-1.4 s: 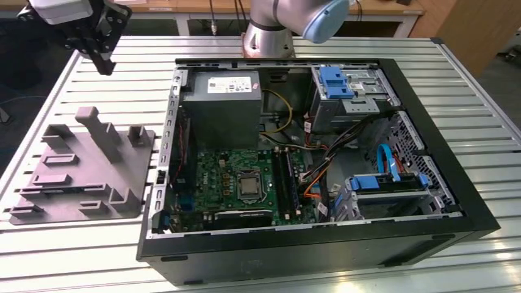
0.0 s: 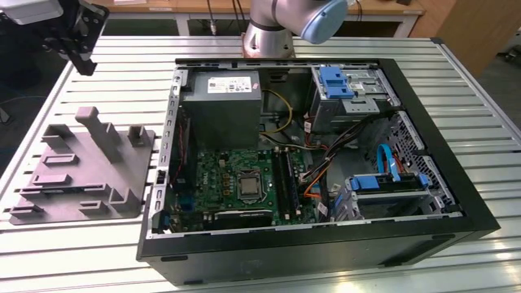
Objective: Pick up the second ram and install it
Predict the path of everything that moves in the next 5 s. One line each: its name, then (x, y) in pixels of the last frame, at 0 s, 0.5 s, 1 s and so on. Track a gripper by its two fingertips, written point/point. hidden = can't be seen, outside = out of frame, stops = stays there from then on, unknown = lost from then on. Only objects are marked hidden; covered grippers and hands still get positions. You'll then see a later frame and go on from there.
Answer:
gripper: (93, 81)/(93, 81) (87, 81)/(87, 81) (81, 82)/(81, 82) (75, 82)/(75, 82) (70, 82)/(70, 82) (64, 83)/(64, 83) (59, 83)/(58, 83) (54, 83)/(54, 83) (51, 84)/(51, 84) stops

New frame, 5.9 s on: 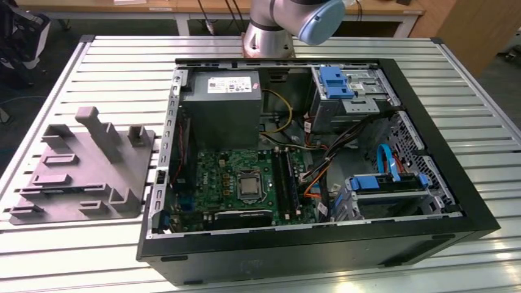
gripper: (44, 90)/(43, 90) (41, 92)/(41, 92) (39, 94)/(39, 94) (37, 96)/(37, 96) (35, 98)/(35, 98) (33, 100)/(33, 100) (30, 103)/(30, 103) (29, 105)/(29, 105) stops

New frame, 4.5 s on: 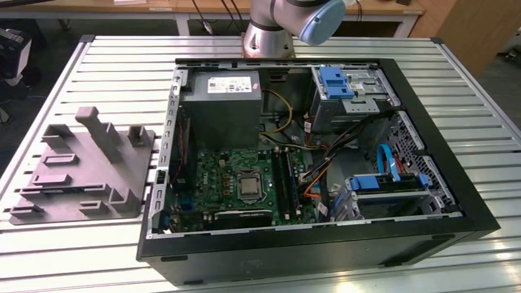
gripper: (28, 107)/(28, 107) (28, 108)/(28, 108) (28, 111)/(28, 111) (27, 114)/(27, 114) (26, 118)/(26, 118) (24, 123)/(24, 123) (23, 128)/(23, 128) (22, 134)/(22, 134) (22, 139)/(22, 139) (21, 144)/(20, 144) (20, 148)/(20, 148)

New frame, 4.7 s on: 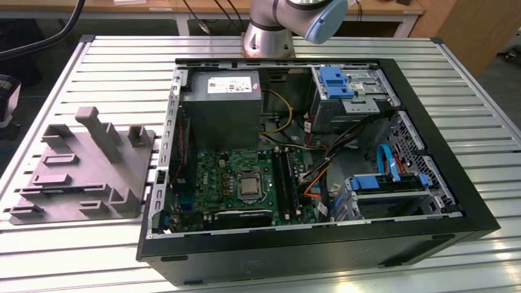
gripper: (20, 146)/(20, 146) (21, 148)/(21, 148) (22, 151)/(22, 151) (23, 152)/(23, 152) (24, 152)/(23, 152) (24, 152)/(24, 152) (24, 152)/(24, 152) (25, 153)/(24, 153) (27, 155)/(27, 155) stops

